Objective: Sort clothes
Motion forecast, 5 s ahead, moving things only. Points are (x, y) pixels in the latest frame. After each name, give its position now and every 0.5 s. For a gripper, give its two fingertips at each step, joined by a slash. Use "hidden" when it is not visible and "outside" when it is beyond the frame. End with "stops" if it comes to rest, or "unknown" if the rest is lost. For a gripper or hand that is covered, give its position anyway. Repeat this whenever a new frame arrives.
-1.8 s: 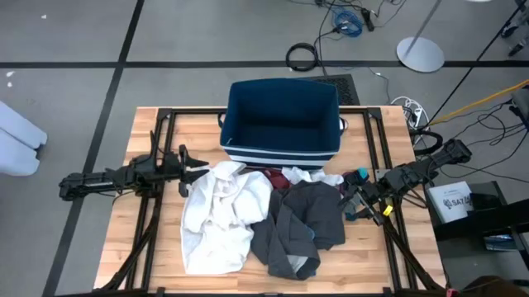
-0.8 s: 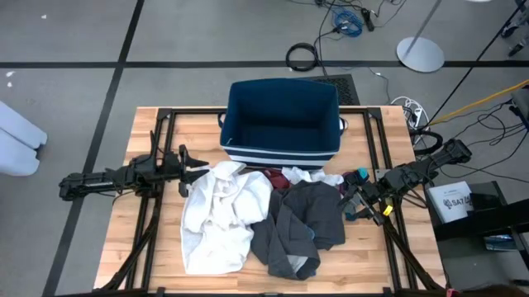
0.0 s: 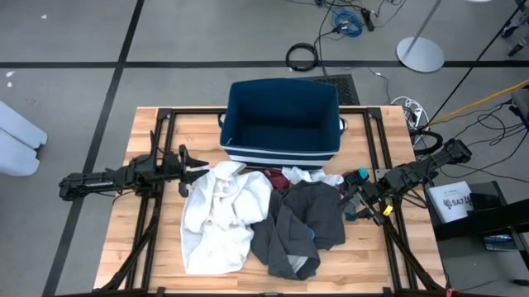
robot's left gripper: (210, 164)/(210, 171) (210, 164)/(210, 172) (210, 164)/(210, 171) (210, 164)/(210, 171) (210, 164)/(210, 171) (207, 155)/(207, 159) (196, 145)/(197, 152) (210, 149)/(210, 157) (226, 181)/(225, 190) (239, 202)/(237, 211) (248, 210)/(246, 219)
robot's right gripper: (345, 219)/(336, 207) (345, 219)/(336, 207) (345, 219)/(336, 207) (345, 219)/(336, 207) (345, 215)/(337, 203) (343, 187)/(338, 174) (341, 173)/(338, 162) (319, 185)/(317, 172) (299, 218)/(300, 205) (299, 235)/(301, 223) (297, 234)/(300, 224)

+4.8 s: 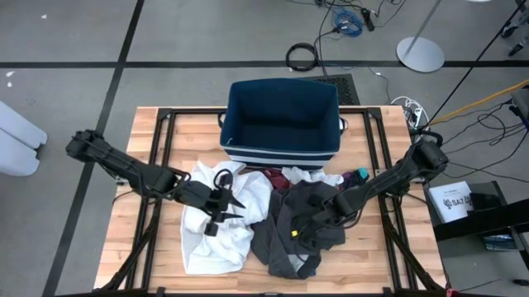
robot's left gripper: (246, 208)/(243, 217) (252, 212)/(250, 221) (261, 206)/(259, 216) (266, 197)/(265, 206) (268, 197)/(267, 206) (271, 198)/(270, 207) (273, 203)/(272, 211) (280, 202)/(279, 210) (280, 206)/(279, 207) (270, 203)/(270, 204) (257, 205)/(257, 205)
robot's right gripper: (298, 234)/(301, 222) (293, 231)/(293, 231) (284, 201)/(284, 201) (281, 184)/(281, 184) (287, 192)/(287, 192) (281, 202)/(281, 202) (281, 202)/(281, 202) (280, 202)/(280, 202) (281, 204)/(281, 204) (292, 211)/(288, 201) (297, 197)/(286, 194)

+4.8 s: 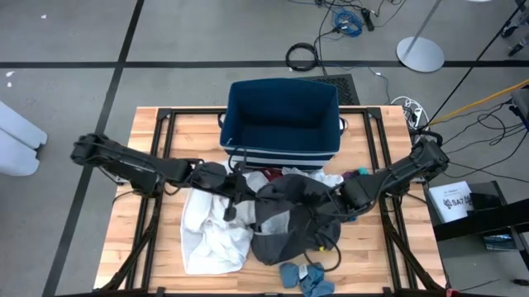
robot's left gripper: (260, 198)/(260, 199) (258, 204)/(258, 205) (262, 196)/(261, 196) (261, 196)/(261, 197) (263, 197)/(263, 197) (263, 198)/(262, 199) (259, 191)/(256, 201) (247, 195)/(244, 206) (257, 215)/(254, 224) (260, 211)/(257, 220) (262, 207)/(259, 215)
robot's right gripper: (298, 208)/(287, 199) (296, 188)/(285, 188) (277, 210)/(268, 211) (279, 212)/(270, 213) (272, 210)/(263, 210) (269, 205)/(262, 202) (275, 191)/(275, 191) (300, 175)/(300, 174) (312, 171)/(312, 171) (324, 178)/(324, 178) (336, 192)/(336, 192)

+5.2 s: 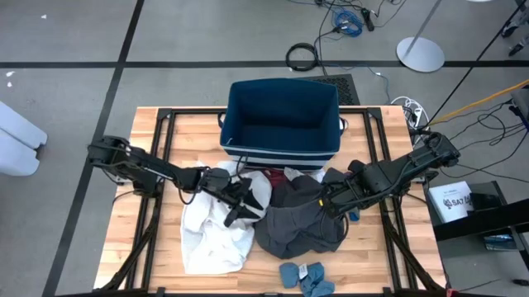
dark gray sweatshirt: (302, 216) (302, 217) (302, 217) (302, 217) (302, 214) (283, 189) (276, 179) (275, 208) stops
robot's left gripper: (264, 210)/(260, 219) (269, 200)/(266, 211) (274, 213)/(268, 222) (268, 224)/(266, 227) (264, 213)/(264, 213) (247, 166)/(247, 166) (240, 155)/(240, 155) (242, 220)/(242, 220) (254, 235)/(254, 235) (260, 222)/(260, 222) (260, 230)/(260, 230)
robot's right gripper: (336, 192)/(337, 192) (337, 194)/(337, 194) (337, 196)/(337, 195) (337, 196)/(337, 196) (334, 189)/(334, 189) (317, 135)/(317, 135) (309, 156)/(309, 156) (295, 224)/(295, 224) (272, 219)/(272, 219) (264, 213)/(264, 212) (258, 225)/(258, 220)

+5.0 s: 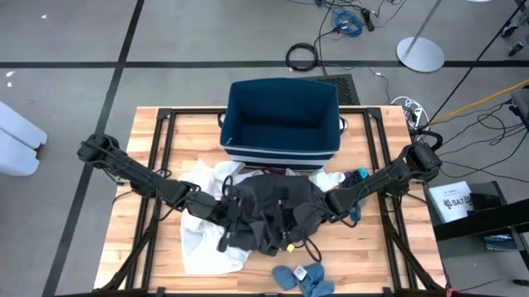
robot's left gripper: (260, 230)/(260, 230) (260, 231)/(260, 231) (259, 232)/(259, 232) (259, 232)/(259, 232) (260, 232)/(260, 232) (264, 225)/(264, 225) (263, 226)/(263, 226) (263, 226)/(263, 226) (262, 228)/(262, 228) (254, 218)/(254, 218) (253, 223)/(253, 223)
robot's right gripper: (258, 225)/(258, 220) (252, 238)/(249, 226) (252, 238)/(249, 226) (252, 238)/(249, 226) (252, 238)/(249, 226) (251, 237)/(248, 225) (250, 235)/(247, 224) (250, 235)/(248, 224) (251, 236)/(248, 224) (256, 241)/(252, 229) (253, 237)/(249, 225)

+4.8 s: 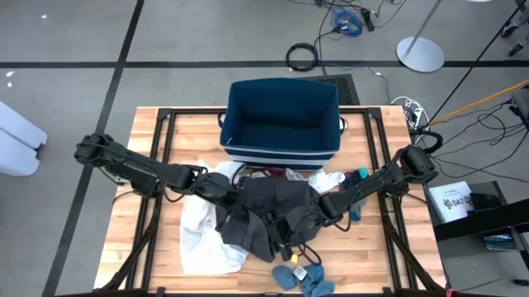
robot's left gripper: (256, 216)/(256, 216) (253, 229)/(253, 229) (253, 235)/(253, 235) (254, 233)/(254, 233) (250, 213)/(250, 213) (249, 212)/(249, 212) (236, 208)/(236, 208) (249, 213)/(249, 213) (253, 214)/(252, 219) (252, 202)/(252, 215) (229, 194)/(228, 207)
robot's right gripper: (254, 242)/(250, 230) (251, 235)/(248, 223) (250, 231)/(247, 220) (250, 238)/(246, 227) (248, 225)/(246, 213) (243, 213)/(243, 200) (249, 201)/(251, 190) (244, 218)/(243, 206) (238, 224)/(237, 212) (237, 219)/(237, 216) (243, 208)/(243, 208)

